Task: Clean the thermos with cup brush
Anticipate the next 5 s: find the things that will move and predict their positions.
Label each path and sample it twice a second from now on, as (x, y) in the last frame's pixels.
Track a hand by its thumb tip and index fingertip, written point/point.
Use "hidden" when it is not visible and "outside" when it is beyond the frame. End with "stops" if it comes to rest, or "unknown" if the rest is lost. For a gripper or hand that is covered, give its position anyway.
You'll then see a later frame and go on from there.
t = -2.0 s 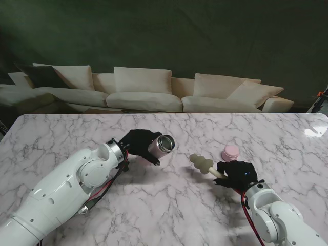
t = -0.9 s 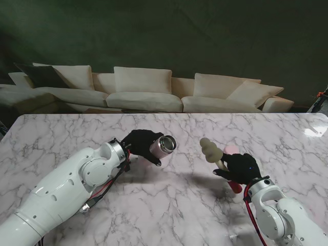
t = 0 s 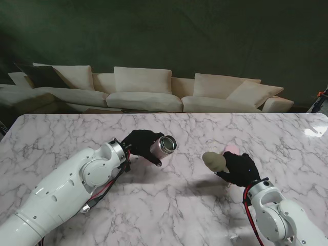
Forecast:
pink thermos: (161, 149) (161, 149) (162, 153) stops
sponge cup brush with red handle: (220, 168) (224, 167) (229, 163) (226, 150) (216, 141) (209, 140) (203, 141) (198, 142) (193, 144) (190, 145) (188, 145)
left robot hand: (160, 165)/(163, 135) (161, 165)/(164, 135) (161, 167)/(166, 138) (161, 169)/(170, 141) (163, 169)/(172, 140) (165, 168)/(173, 139) (165, 168)/(173, 139) (165, 168)/(173, 139) stops
right robot hand: (216, 173)/(223, 156) (214, 171)/(220, 159) (219, 169)/(219, 156) (217, 157)/(213, 145) (210, 149)/(204, 137) (206, 146)/(198, 136) (201, 147)/(193, 138) (197, 148)/(188, 140) (193, 149)/(184, 141) (188, 151)/(180, 142) (187, 151)/(178, 142)

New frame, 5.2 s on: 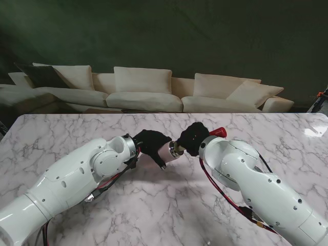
sponge cup brush with red handle: (188, 145) (192, 145) (196, 144) (198, 143) (197, 143) (191, 147) (186, 150) (185, 150) (185, 150) (187, 149) (188, 148)
left robot hand: (164, 168)/(171, 139) (167, 168)/(173, 138) (168, 167)/(175, 138) (169, 167)/(176, 138) (168, 168)/(176, 138) (167, 169)/(174, 140) (169, 170)/(177, 140) stops
right robot hand: (187, 151)/(178, 142) (185, 154)/(175, 140) (199, 153)/(186, 134) (210, 147)/(197, 133) (207, 146)/(196, 135) (203, 148)/(192, 139) (196, 152)/(186, 142) (195, 152)/(185, 143) (195, 152)/(185, 143) (196, 151)/(186, 142) (197, 150)/(187, 140)

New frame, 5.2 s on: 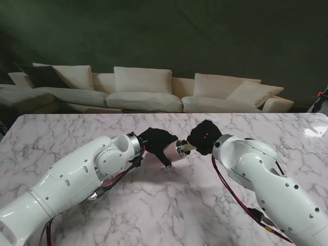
pink thermos: (166, 153) (166, 154) (167, 154) (166, 154) (166, 154) (166, 153) (169, 152) (167, 152) (166, 150) (166, 146) (167, 145)
sponge cup brush with red handle: (189, 147) (185, 149) (188, 148) (188, 147) (188, 147) (192, 146) (206, 144) (220, 138) (241, 136) (241, 157) (229, 175)
left robot hand: (169, 167)/(177, 138) (169, 168)/(177, 139) (170, 168)/(178, 138) (170, 167)/(177, 138) (169, 167)/(177, 138) (169, 167)/(177, 138) (172, 166)/(180, 137) (169, 166)/(177, 137) (167, 164)/(175, 134) (168, 160)/(174, 129) (169, 159)/(175, 128)
right robot hand: (197, 150)/(188, 139) (195, 151)/(185, 142) (196, 151)/(188, 140) (196, 151)/(188, 140) (196, 151)/(188, 139) (199, 150)/(192, 138) (211, 148)/(205, 134) (227, 142)/(222, 128) (246, 141)/(244, 128) (245, 164)/(244, 151) (233, 181)/(232, 168)

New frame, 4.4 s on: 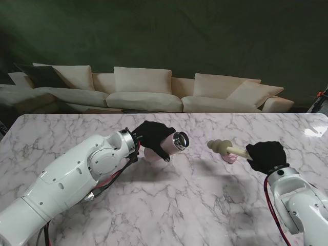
sponge cup brush with red handle: (243, 153) (229, 174) (226, 177) (224, 179) stops
pink thermos lid: (231, 154) (231, 154) (231, 154) (231, 154) (231, 154) (231, 154) (231, 154) (230, 153) (230, 149) (231, 144) (225, 139)
right robot hand: (248, 160)/(247, 148) (234, 181)/(232, 169) (229, 180)/(231, 164) (225, 178)/(230, 158) (226, 165)/(227, 141) (224, 158)/(222, 131) (223, 161)/(223, 136) (222, 162)/(222, 142) (222, 158)/(223, 139) (222, 154)/(224, 136) (216, 149)/(219, 131)

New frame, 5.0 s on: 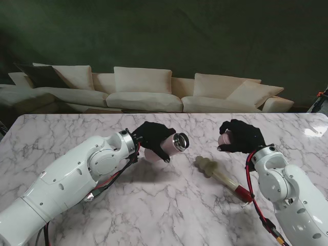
pink thermos lid: (228, 139) (206, 139) (190, 139) (188, 138) (187, 137) (185, 138) (185, 138) (187, 139) stops
right robot hand: (218, 149)/(221, 131) (197, 149)/(199, 131) (182, 149)/(183, 130) (181, 148)/(182, 129) (179, 147)/(180, 128) (176, 145)/(179, 129) (172, 138)/(179, 128) (170, 135)/(175, 120) (181, 138)/(184, 112) (201, 149)/(192, 121) (198, 152)/(191, 127)

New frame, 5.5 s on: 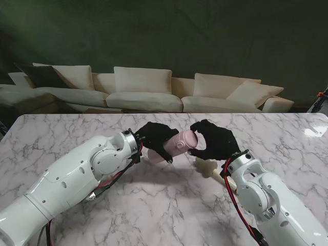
right robot hand: (189, 152)/(192, 128) (177, 143)/(189, 129) (189, 151)/(194, 123) (191, 153)/(193, 122) (178, 147)/(186, 127) (182, 143)/(190, 118) (188, 152)/(189, 120) (180, 151)/(187, 126) (176, 143)/(185, 119) (192, 145)/(181, 120) (204, 146)/(178, 130)

